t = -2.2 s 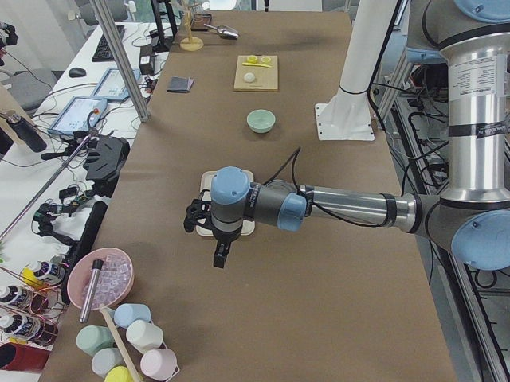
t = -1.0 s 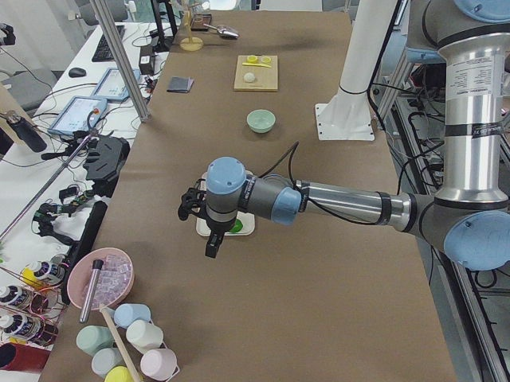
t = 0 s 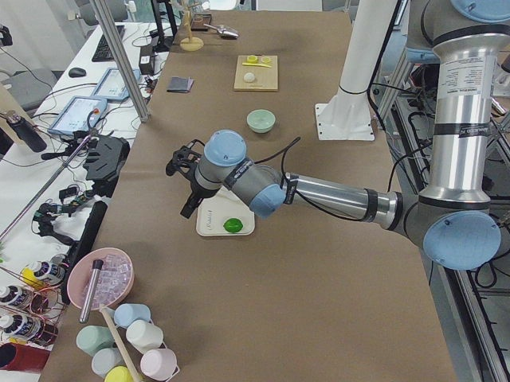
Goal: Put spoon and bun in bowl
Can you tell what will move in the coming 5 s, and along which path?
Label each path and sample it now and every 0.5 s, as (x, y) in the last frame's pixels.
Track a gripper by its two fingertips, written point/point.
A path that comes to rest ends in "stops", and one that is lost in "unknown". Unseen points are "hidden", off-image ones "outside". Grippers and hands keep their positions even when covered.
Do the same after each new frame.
white spoon: (229, 195) (229, 195) (229, 195) (229, 195) (229, 195) (229, 195) (229, 195) (229, 195) (229, 186) (233, 165) (244, 131)
robot's left gripper: (188, 217)/(204, 194) (191, 193)/(206, 174) (202, 193)/(214, 176) (209, 198)/(219, 182) (214, 198)/(221, 185) (216, 197)/(222, 187) (217, 197)/(222, 190) (217, 198)/(221, 191) (219, 193)/(221, 190) (223, 170)/(224, 167) (240, 133)/(241, 130)
robot's right gripper: (242, 6)/outside (244, 26)/(242, 18) (247, 46)/(247, 38) stops

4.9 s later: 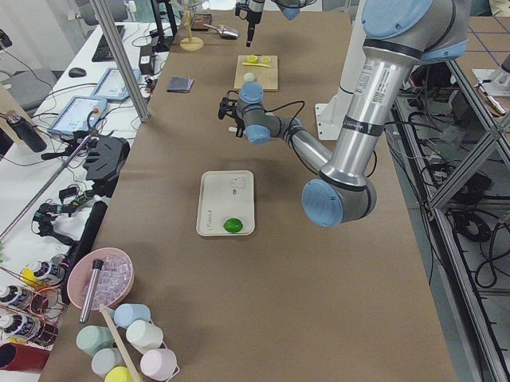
white spoon: (244, 132) (249, 125) (255, 119) stops
white round bun: (249, 77) (249, 77) (249, 77) (249, 77) (249, 77) (249, 77) (249, 77) (249, 77) (249, 77) (250, 79) (253, 90)
robot's left gripper: (237, 136)/(238, 133) (256, 117)/(257, 114) (255, 116)/(256, 113) (252, 117)/(253, 115) (247, 121)/(250, 108) (224, 138)/(230, 121) (205, 172)/(216, 156) (203, 181)/(215, 164) stops
robot's right gripper: (248, 49)/(248, 41) (248, 49)/(248, 41) (248, 49)/(248, 41) (248, 49)/(248, 41) (247, 49)/(248, 41) (246, 54)/(248, 46) (248, 68)/(250, 59) (247, 78)/(249, 69) (247, 81)/(248, 75) (247, 79)/(248, 77) (249, 84)/(249, 82)

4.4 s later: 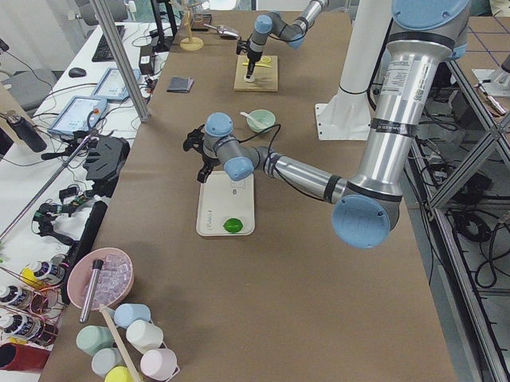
white round bun: (249, 77) (252, 88) (255, 99) (261, 115) (262, 117) stops
robot's left gripper: (203, 181)/(215, 164) (203, 181)/(215, 164) (204, 181)/(215, 164) (204, 181)/(215, 165) (204, 182)/(215, 165) (204, 187)/(216, 169) (190, 212)/(205, 192) (197, 258)/(213, 233) (217, 296)/(230, 268) (221, 286)/(230, 257) (217, 279)/(228, 250)
robot's right gripper: (247, 80)/(248, 77) (248, 81)/(248, 79) (252, 98)/(253, 97) (258, 110)/(259, 108) (254, 108)/(259, 101) (240, 81)/(245, 72) (239, 41)/(239, 32) (249, 12)/(247, 4) outside (269, 2)/outside (269, 3)/outside

